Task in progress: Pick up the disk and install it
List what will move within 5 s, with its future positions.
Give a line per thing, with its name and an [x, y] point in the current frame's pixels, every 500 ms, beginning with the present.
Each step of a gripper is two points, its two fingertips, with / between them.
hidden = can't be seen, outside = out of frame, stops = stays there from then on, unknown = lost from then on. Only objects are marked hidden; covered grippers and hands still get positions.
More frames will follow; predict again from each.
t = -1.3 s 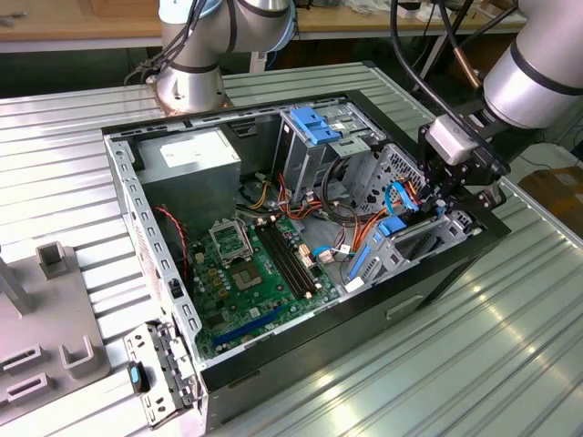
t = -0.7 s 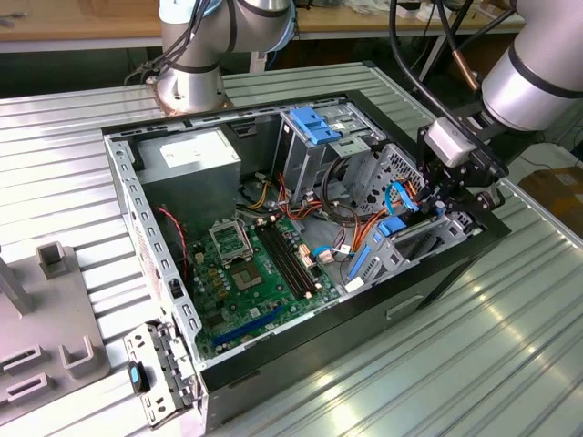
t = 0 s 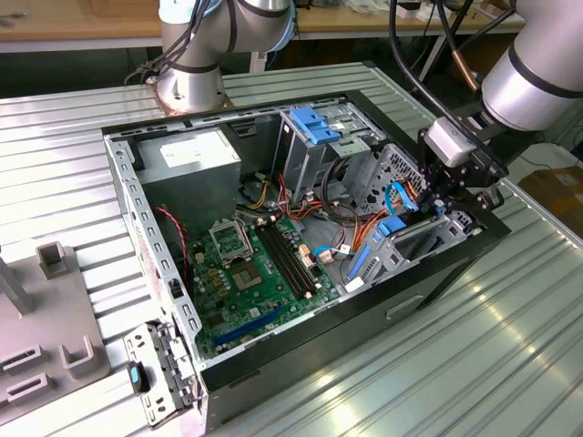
gripper: [425, 200]/[427, 204] [425, 200]/[427, 204] [424, 201]/[427, 204] [424, 201]/[427, 205] [423, 203]/[426, 206] [423, 203]/[426, 206] [423, 203]/[426, 207] [421, 202]/[427, 209] [421, 198]/[429, 210] [424, 192]/[433, 204] [431, 182]/[440, 194]

